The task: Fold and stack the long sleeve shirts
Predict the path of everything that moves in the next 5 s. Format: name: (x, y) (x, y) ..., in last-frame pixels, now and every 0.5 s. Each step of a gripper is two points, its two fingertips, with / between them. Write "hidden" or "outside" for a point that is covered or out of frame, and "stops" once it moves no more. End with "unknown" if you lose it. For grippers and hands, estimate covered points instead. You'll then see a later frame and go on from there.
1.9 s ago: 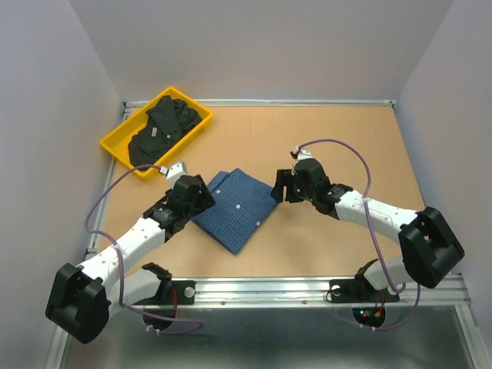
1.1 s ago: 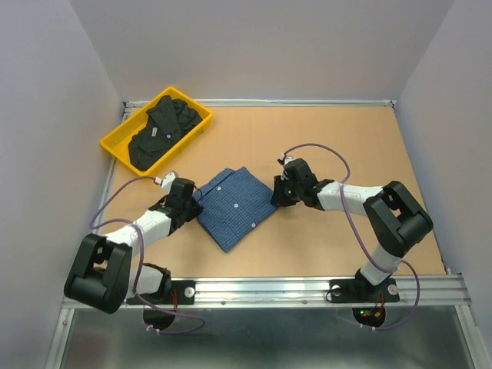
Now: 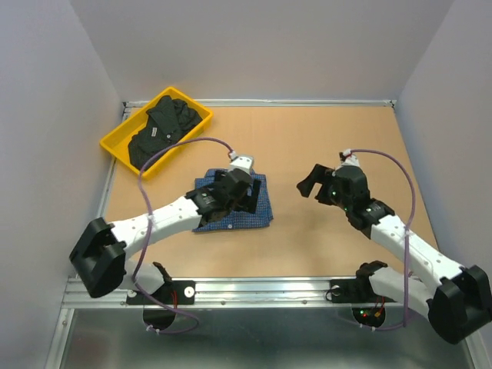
blue checked shirt: (232, 201) (231, 200) (231, 200) (231, 200) (232, 200) (234, 200) (237, 201) (249, 203) (267, 188) (303, 155) (353, 106)
robot's left gripper: (228, 194)/(252, 200) (256, 214)/(271, 228) (263, 222)/(264, 224) (263, 222)/(263, 222) (264, 221)/(264, 221) (266, 220)/(266, 220) (267, 215)/(277, 222) (223, 163)/(248, 168) (167, 164)/(191, 160) (165, 159)/(190, 155) (165, 160)/(190, 156)
robot's right gripper: (297, 185)/(318, 191) (309, 185)/(330, 194) (309, 188)/(330, 196) (293, 193)/(312, 204) (271, 191)/(284, 203) (249, 192)/(260, 202) (255, 200)/(255, 200) (265, 197)/(266, 197) (280, 174)/(280, 174) (312, 148)/(313, 148) (355, 103)/(355, 103)

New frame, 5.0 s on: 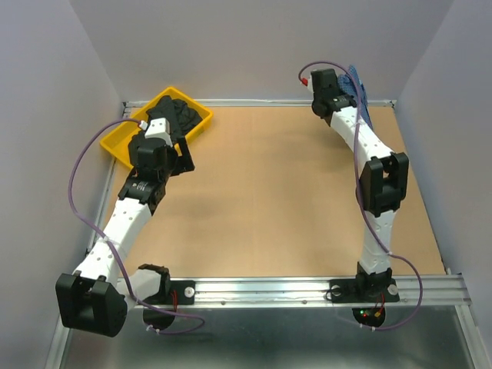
blue checked shirt: (355, 101) (335, 142) (331, 152) (329, 154) (322, 155) stops
robot's right gripper: (355, 102)/(355, 101) (315, 153)/(315, 153) (297, 171)/(301, 159) (298, 148)/(306, 143) (311, 170)/(317, 169) (301, 179)/(308, 178) (289, 161)/(297, 160) (294, 149)/(314, 152) (342, 172)/(355, 192) (337, 166)/(343, 185) (336, 164)/(339, 179)

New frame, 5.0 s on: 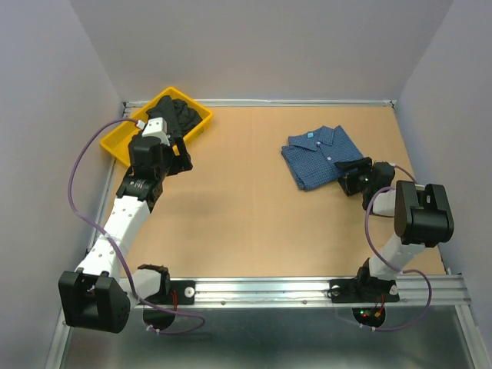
blue checked shirt: (321, 158) (323, 157) (338, 146) (370, 126) (371, 116) stops
robot's left gripper: (165, 160)/(189, 156) (165, 160)/(189, 156) (164, 161)/(188, 156) (165, 161)/(188, 157) (165, 162)/(188, 158) (165, 162)/(188, 158) (165, 161)/(188, 157) (154, 154)/(179, 149) (125, 161)/(155, 152) (96, 195)/(125, 184) (99, 202)/(124, 189)
robot's right gripper: (336, 164)/(339, 179) (337, 174)/(338, 175) (349, 164)/(349, 164) (379, 144)/(379, 144) (381, 131)/(380, 131) (379, 134)/(379, 135) (383, 127)/(384, 147) (401, 125)/(412, 148) (397, 131)/(422, 149) (393, 163)/(421, 176) (390, 178)/(419, 190)

